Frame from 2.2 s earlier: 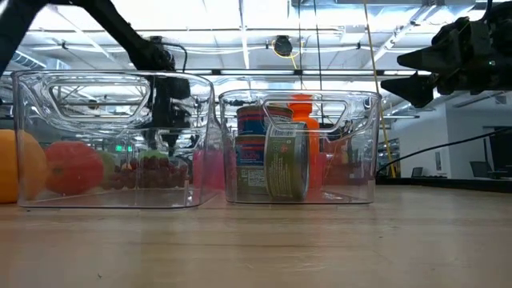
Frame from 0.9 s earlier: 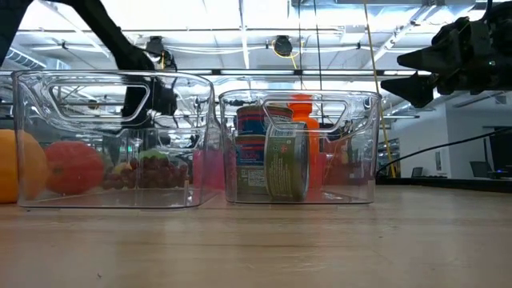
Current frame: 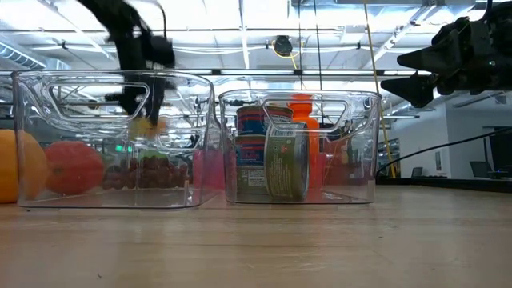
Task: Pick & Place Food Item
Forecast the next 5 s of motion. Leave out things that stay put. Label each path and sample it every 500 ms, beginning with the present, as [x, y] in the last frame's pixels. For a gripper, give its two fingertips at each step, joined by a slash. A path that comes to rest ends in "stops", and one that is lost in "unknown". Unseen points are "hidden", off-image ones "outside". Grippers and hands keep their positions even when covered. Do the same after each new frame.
yellow toy fruit: [148, 128] [163, 66] [165, 154] [170, 172] stops
green pear: [107, 169] [107, 169] [107, 169] [107, 169] [107, 169] [107, 169] [107, 169] [109, 169] [112, 169] [115, 169] [121, 169]
robot's left gripper: [142, 130]/[153, 128] [170, 75]/[167, 71] [171, 153]/[162, 157] [177, 158]/[165, 169] [180, 89]/[186, 85] [102, 106]/[128, 115] [88, 131]/[119, 138] [76, 148]/[108, 157] [71, 159]/[102, 172] [103, 161]/[121, 173] [121, 160]/[133, 173]

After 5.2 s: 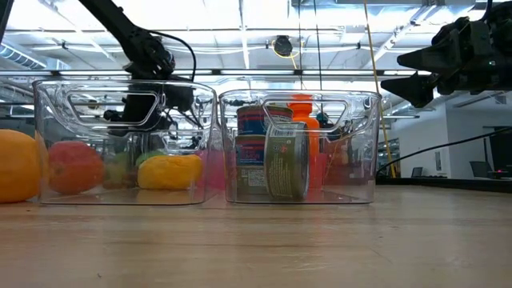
green pear: [123, 170] [157, 126] [206, 63] hidden hidden [225, 0] [242, 0] [257, 1] [252, 5] [246, 9] [242, 17]
robot's left gripper: [121, 159]/[134, 171] [145, 117]/[161, 121] [191, 67]/[200, 56] outside outside [214, 13]/outside [237, 7]/outside outside outside [245, 7]/outside [214, 10]/outside
robot's right gripper: [400, 73]/[386, 94] [401, 73]/[386, 94] [401, 73]/[386, 94] [400, 73]/[386, 94] [408, 35]/[387, 72] [391, 41]/[379, 75] outside outside outside outside [240, 12]/[243, 42]

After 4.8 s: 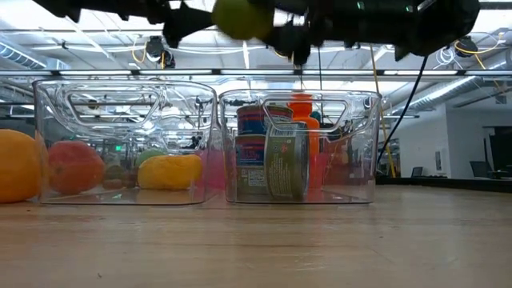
green pear: [243, 11] [240, 26] [239, 29] [239, 28] [239, 27] [205, 28] [173, 84] [163, 121] [157, 147] [149, 155] [140, 159]
robot's left gripper: [223, 18]/outside outside outside outside outside outside [172, 36]/[172, 36] [171, 79]/[171, 79] [163, 98]/[163, 98] [159, 105]/[159, 105] [141, 110]/[141, 110]
robot's right gripper: outside/[246, 24] [239, 9]/[242, 40] [239, 9]/[242, 39] [239, 10]/[243, 40] [239, 12]/[242, 41] [239, 17]/[243, 49] [239, 14]/[243, 45] [239, 10]/[243, 42] [239, 11]/[243, 42] [239, 17]/[243, 47] [239, 18]/[243, 48]

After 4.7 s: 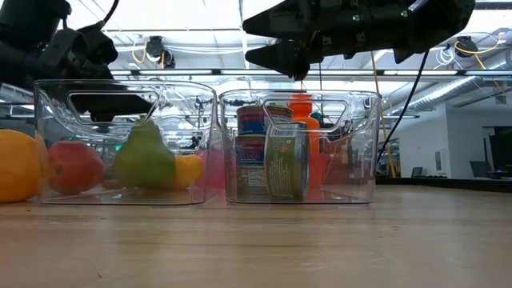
green apple: hidden hidden hidden hidden hidden hidden hidden hidden [170, 113] [185, 78] [203, 35]
robot's left gripper: [152, 106]/[152, 106] [137, 119]/[137, 119] [142, 114]/[142, 110] [149, 101]/[149, 89] [148, 95]/[164, 85] [139, 136]/[161, 128] [147, 169]/[168, 165] [148, 169]/[164, 168] [163, 124]/[176, 117] [181, 48]/[181, 27] outside
robot's right gripper: [239, 17]/[243, 47] [239, 18]/[243, 48] [239, 18]/[243, 48] [239, 18]/[243, 48] [239, 18]/[243, 48] [239, 22]/[244, 51] [239, 23]/[244, 52] [239, 25]/[244, 53] [239, 27]/[244, 55] [239, 29]/[244, 55] outside/[249, 18]

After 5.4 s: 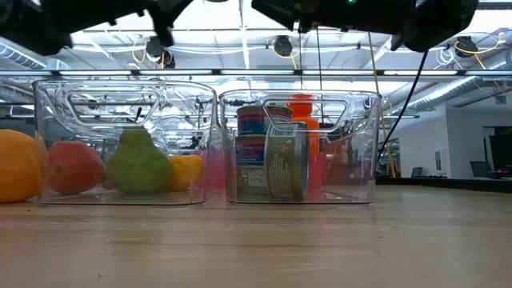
green apple: [217, 0] hidden hidden [253, 0] [273, 5] [281, 24] [283, 19] [260, 9] [233, 11] [247, 21] [249, 21]
robot's left gripper: outside outside outside outside [227, 21]/outside [269, 28]/outside [282, 39]/[281, 7] outside [226, 22]/outside [247, 25]/outside [247, 24]/outside
robot's right gripper: outside outside outside outside outside/[277, 8] outside/[276, 28] outside/[275, 24] outside/[295, 22] outside outside outside

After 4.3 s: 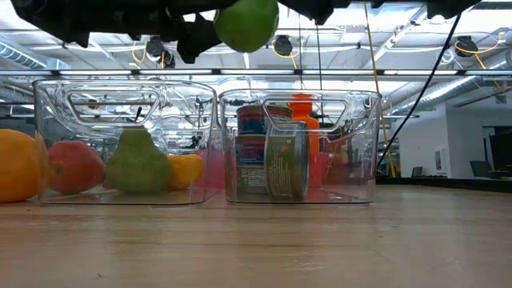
green apple: [246, 21] [248, 21] [250, 22] [250, 26] [269, 5] [270, 22] [237, 41] [190, 91] [184, 134] [186, 149] [183, 163]
robot's left gripper: [242, 26]/outside [247, 24]/outside [247, 25]/outside [246, 29]/[244, 1] [239, 24]/outside [233, 34]/outside [214, 3]/outside [206, 14]/outside [206, 16]/outside [206, 16]/outside [200, 41]/[199, 16]
robot's right gripper: outside outside outside outside outside outside outside [182, 75]/[182, 75] [186, 96]/[186, 96] [189, 102]/[191, 103] [200, 74]/[204, 78]

